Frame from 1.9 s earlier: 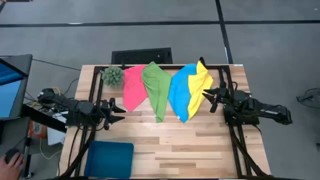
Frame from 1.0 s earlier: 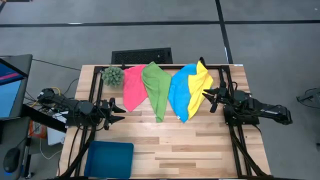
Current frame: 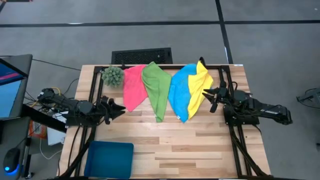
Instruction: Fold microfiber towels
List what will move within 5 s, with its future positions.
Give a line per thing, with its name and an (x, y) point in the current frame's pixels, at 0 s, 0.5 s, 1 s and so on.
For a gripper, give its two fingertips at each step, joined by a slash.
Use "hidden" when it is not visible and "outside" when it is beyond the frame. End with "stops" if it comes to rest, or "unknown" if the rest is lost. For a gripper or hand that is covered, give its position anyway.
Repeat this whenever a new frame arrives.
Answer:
robot's left gripper: (126, 107)/(126, 111) (123, 99)/(124, 101) (122, 96)/(122, 96) (116, 86)/(114, 86) (122, 83)/(123, 84) (130, 80)/(132, 81) (134, 78)/(136, 79) (134, 77)/(136, 78) (133, 75)/(136, 76) (132, 73)/(134, 73) (131, 71)/(134, 71)
robot's right gripper: (202, 93)/(204, 90) (203, 89)/(204, 89) (206, 85)/(206, 84) (203, 78)/(205, 76) (181, 76)/(184, 73) (184, 92)/(186, 89) (192, 91)/(197, 88) (195, 75)/(198, 69) (200, 71)/(205, 68) (199, 62)/(204, 60) (197, 65)/(201, 63)

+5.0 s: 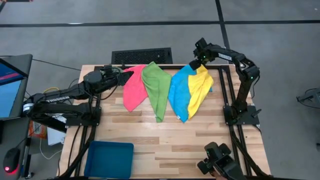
robot's left gripper: (131, 71)/(134, 71) (132, 72)/(134, 72) (132, 72)/(135, 73) (132, 72)/(135, 73) (132, 72)/(134, 72) (132, 72)/(134, 72) (132, 72)/(134, 73) (146, 74)/(149, 76) (171, 72)/(173, 77) (178, 74)/(180, 80) (180, 73)/(182, 79)
robot's right gripper: (197, 65)/(201, 63) (198, 65)/(201, 63) (199, 66)/(201, 65) (198, 66)/(202, 64) (198, 65)/(202, 62) (199, 67)/(202, 65) (200, 65)/(200, 65) (200, 57)/(201, 57) (197, 63)/(197, 63) (192, 67)/(192, 67) (190, 68)/(191, 68)

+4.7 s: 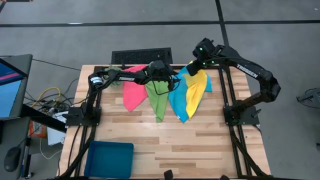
yellow microfiber towel: (195, 87) (193, 87) (191, 88) (190, 89) (188, 89) (185, 89) (174, 97) (169, 102) (170, 103) (169, 104) (168, 105)
robot's left gripper: (179, 73)/(181, 79) (180, 74)/(182, 81) (177, 74)/(179, 79) (179, 76)/(180, 82) (177, 80)/(178, 81) (168, 81)/(168, 81) (148, 87)/(148, 87) (149, 105)/(149, 105) (148, 116)/(148, 116) (148, 114)/(148, 114) (150, 110)/(150, 110)
robot's right gripper: (192, 67)/(193, 67) (187, 69)/(187, 69) (184, 73)/(185, 72) (184, 73)/(185, 72) (184, 73)/(185, 73) (188, 68)/(188, 67) (183, 78)/(184, 77) (185, 95)/(185, 93) (192, 108)/(193, 101) (181, 112)/(181, 105) (173, 123)/(173, 117)

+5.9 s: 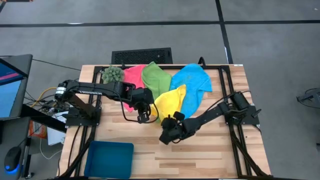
yellow microfiber towel: (169, 104) (166, 108) (163, 111) (162, 108) (163, 91) (166, 80) (162, 105) (162, 122) (162, 125) (162, 122) (162, 120)
robot's left gripper: (149, 110)/(149, 110) (148, 111)/(148, 111) (143, 109)/(143, 109) (144, 98)/(144, 98) (143, 68)/(143, 68) (144, 80)/(144, 80) (141, 114)/(141, 114) (137, 138)/(137, 138) (138, 136)/(138, 136) (139, 119)/(139, 119) (141, 113)/(141, 113)
robot's right gripper: (163, 128)/(166, 123) (168, 125)/(168, 125) (177, 114)/(177, 114) (184, 98)/(184, 98) (185, 67)/(185, 67) (188, 82)/(188, 82) (181, 119)/(181, 118) (180, 147)/(181, 147) (180, 148)/(180, 148) (179, 125)/(179, 125) (179, 120)/(179, 120)

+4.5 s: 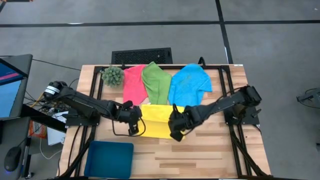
robot's left gripper: (139, 119)/(139, 119) (141, 113)/(141, 113) (142, 110)/(143, 112) (142, 105)/(144, 110) (144, 119)/(144, 126) (146, 128)/(145, 135) (145, 128)/(143, 134) (142, 129)/(141, 135) (140, 127)/(138, 133) (139, 119)/(139, 125) (141, 126)/(140, 131)
robot's right gripper: (179, 125)/(179, 125) (179, 120)/(179, 120) (179, 117)/(179, 116) (180, 110)/(183, 106) (179, 123)/(181, 116) (178, 137)/(179, 131) (180, 142)/(181, 136) (180, 142)/(181, 136) (181, 142)/(182, 136) (182, 140)/(183, 134) (183, 139)/(184, 134)

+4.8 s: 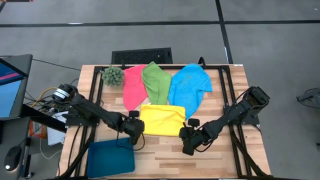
robot's left gripper: (141, 126)/(141, 131) (141, 129)/(140, 134) (141, 129)/(140, 133) (141, 128)/(140, 133) (141, 127)/(140, 132) (141, 129)/(140, 134) (140, 130)/(139, 135) (140, 131)/(140, 131) (139, 129)/(139, 129) (145, 115)/(145, 115) (146, 108)/(146, 108)
robot's right gripper: (182, 140)/(183, 134) (184, 139)/(185, 133) (182, 136)/(183, 130) (183, 136)/(183, 131) (183, 134)/(183, 129) (182, 134)/(183, 129) (182, 134)/(183, 129) (183, 134)/(183, 132) (183, 134)/(183, 132) (186, 121)/(186, 120) (188, 117)/(189, 116)

